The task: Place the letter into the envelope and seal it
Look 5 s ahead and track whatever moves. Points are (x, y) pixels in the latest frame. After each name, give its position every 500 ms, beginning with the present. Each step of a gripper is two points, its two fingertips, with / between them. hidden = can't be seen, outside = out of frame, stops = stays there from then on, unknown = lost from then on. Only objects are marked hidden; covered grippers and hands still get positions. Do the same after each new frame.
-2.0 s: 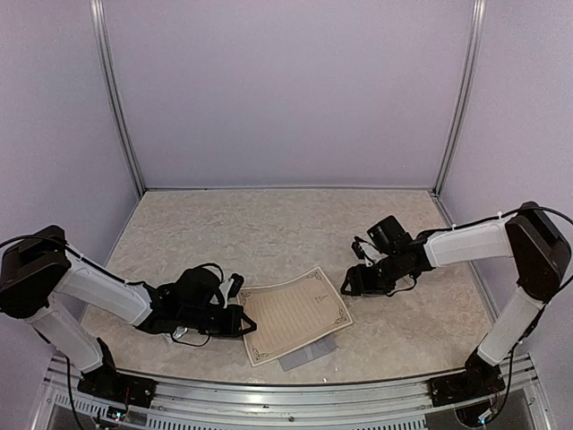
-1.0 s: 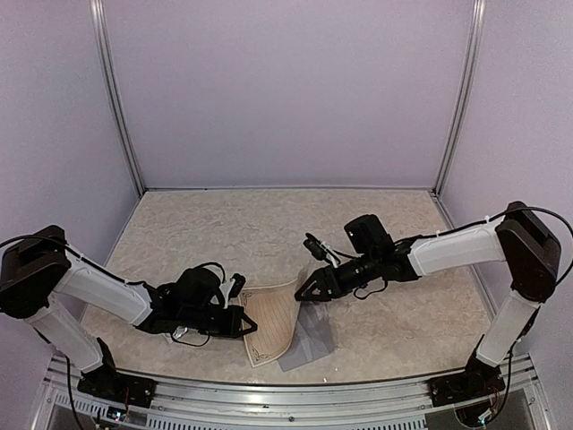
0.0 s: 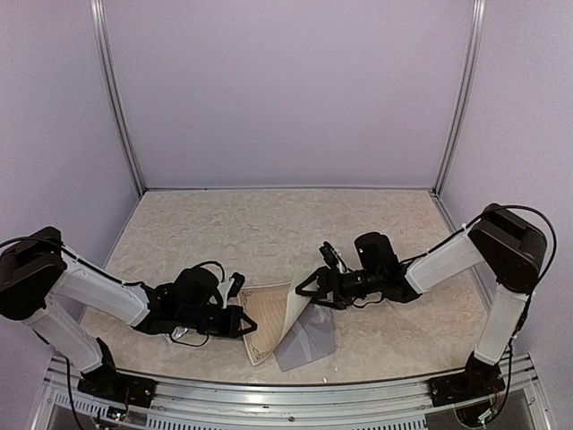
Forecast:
robot's right gripper: (298, 290)/(312, 299) (292, 279)/(304, 286) (275, 302)/(286, 301) (273, 316)/(285, 313) (272, 319)/(283, 316) (269, 325)/(281, 322) (270, 317)/(283, 314) (298, 289)/(311, 288) (295, 302)/(317, 301) (293, 302)/(317, 299) (301, 307)/(304, 306)

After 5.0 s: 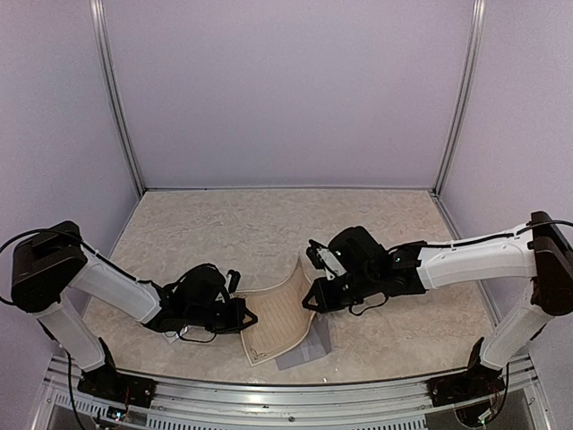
cream letter sheet: (284, 314) (276, 316) (270, 321) (269, 323) (268, 325) (267, 324) (267, 323) (269, 319) (269, 318) (269, 319) (265, 316)
robot's left gripper: (256, 319)/(256, 319) (256, 319)/(256, 319) (256, 319)/(256, 319) (255, 320)/(259, 319) (236, 320)/(251, 312) (238, 320)/(250, 313) (245, 320)/(245, 320) (250, 317)/(250, 317) (250, 317)/(250, 317) (248, 318)/(248, 318) (235, 317)/(242, 315)
robot's right gripper: (303, 305)/(307, 304) (282, 325)/(283, 325) (268, 335)/(269, 334) (269, 344)/(270, 344) (270, 344)/(270, 344) (268, 345)/(270, 344) (261, 346)/(271, 342) (266, 313)/(286, 307) (284, 309)/(298, 308) (279, 313)/(287, 314) (280, 312)/(280, 312)

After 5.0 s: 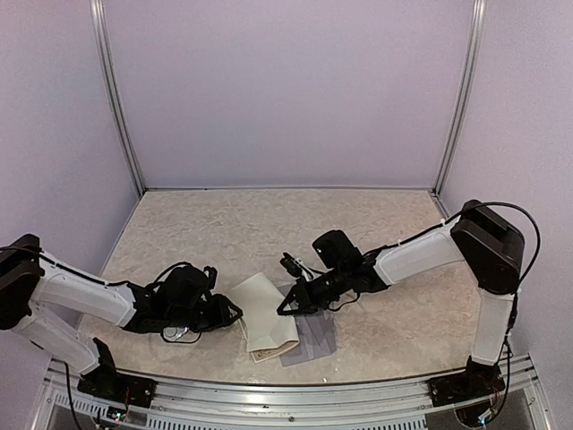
cream letter sheet: (265, 316) (256, 300) (255, 320) (257, 322) (258, 326) (259, 329) (259, 331) (258, 314) (254, 273) (249, 254) (251, 264)
robot's left gripper: (232, 315)/(241, 312) (223, 242)/(247, 241) (236, 269)/(259, 279) (243, 283)/(252, 288) (241, 282)/(243, 283) (235, 281)/(247, 288) (245, 293)/(250, 300) (234, 266)/(239, 272) (206, 262)/(213, 260) (230, 265)/(235, 263) (229, 262)/(229, 262)
robot's right gripper: (280, 311)/(280, 311) (274, 293)/(274, 293) (271, 310)/(271, 310) (274, 314)/(274, 314) (276, 317)/(276, 317) (275, 319)/(275, 319) (277, 322)/(277, 322) (277, 321)/(277, 320) (275, 264)/(275, 264) (271, 253)/(271, 253) (268, 256)/(270, 251)

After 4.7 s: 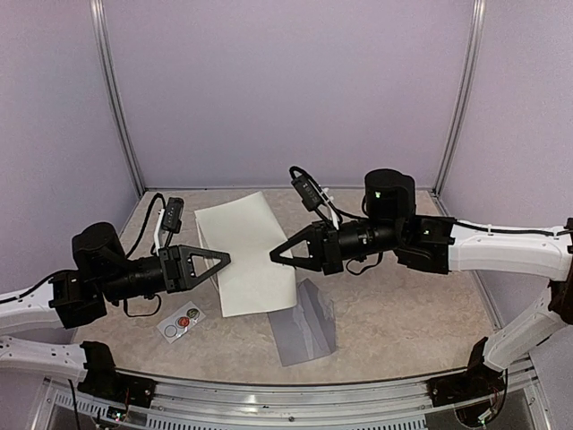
cream letter sheet: (249, 256) (252, 271) (258, 279) (259, 288) (258, 301) (260, 311) (264, 318) (265, 323) (261, 324) (260, 319) (265, 313)
robot's left gripper: (228, 258)/(229, 257) (230, 269)/(230, 269) (236, 279)/(236, 279) (243, 281)/(243, 281) (244, 283)/(244, 283) (244, 286)/(244, 286) (245, 285)/(245, 285) (241, 282)/(241, 282) (241, 289)/(241, 289) (231, 285)/(228, 287) (235, 287)/(233, 288)
robot's right gripper: (271, 256)/(271, 256) (266, 254)/(266, 250) (260, 259)/(260, 257) (247, 269)/(249, 267) (248, 281)/(248, 279) (252, 293)/(252, 291) (256, 303)/(256, 300) (268, 288)/(266, 283) (263, 272)/(263, 271) (270, 257)/(270, 257) (272, 261)/(272, 261)

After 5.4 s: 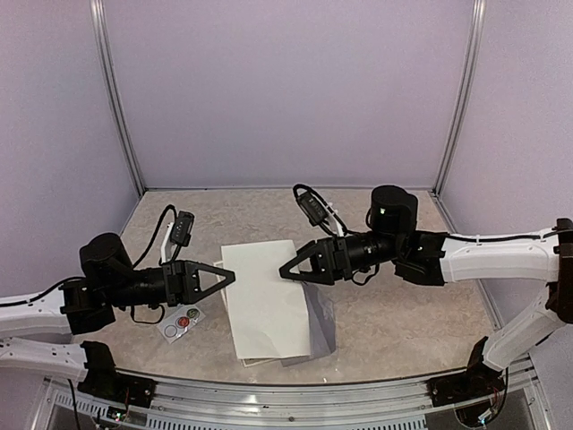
cream letter sheet: (266, 301) (262, 287) (260, 276) (259, 290) (258, 304) (258, 318) (254, 303) (258, 272) (267, 289) (273, 312) (273, 319)
robot's left gripper: (233, 275)/(233, 275) (229, 264)/(228, 264) (221, 252)/(221, 252) (217, 250)/(217, 249) (222, 219)/(230, 223) (251, 268)/(252, 271) (233, 259)/(233, 259) (222, 232)/(221, 232) (207, 228)/(216, 235) (244, 285)/(249, 296) (255, 294)/(257, 299)
robot's right gripper: (281, 273)/(278, 270) (281, 278)/(281, 277) (285, 301)/(285, 301) (293, 303)/(293, 303) (301, 322)/(301, 322) (304, 334)/(304, 334) (311, 303)/(313, 289) (289, 273)/(289, 272) (297, 286)/(297, 286) (302, 306)/(302, 306) (303, 313)/(303, 313)

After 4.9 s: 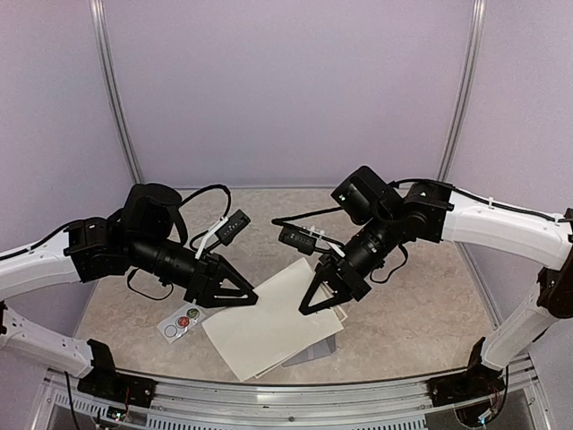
cream letter sheet: (273, 319) (274, 320) (275, 320) (271, 322) (267, 324) (272, 312) (273, 318) (266, 332) (267, 328) (261, 325) (256, 325)
robot's left gripper: (253, 292)/(256, 300) (258, 297)/(259, 301) (261, 301)/(261, 301) (261, 298)/(261, 298) (260, 291)/(260, 291) (249, 296)/(249, 296) (254, 300)/(254, 301) (259, 299)/(259, 300) (257, 292)/(257, 292) (255, 287)/(255, 287) (254, 288)/(254, 288)
robot's right gripper: (302, 311)/(302, 311) (302, 311)/(302, 311) (303, 307)/(303, 306) (281, 312)/(281, 288) (257, 329)/(254, 307) (331, 189)/(347, 188) (296, 267)/(308, 260) (277, 301)/(273, 286) (253, 321)/(251, 312) (240, 322)/(239, 317) (238, 323)/(237, 321)

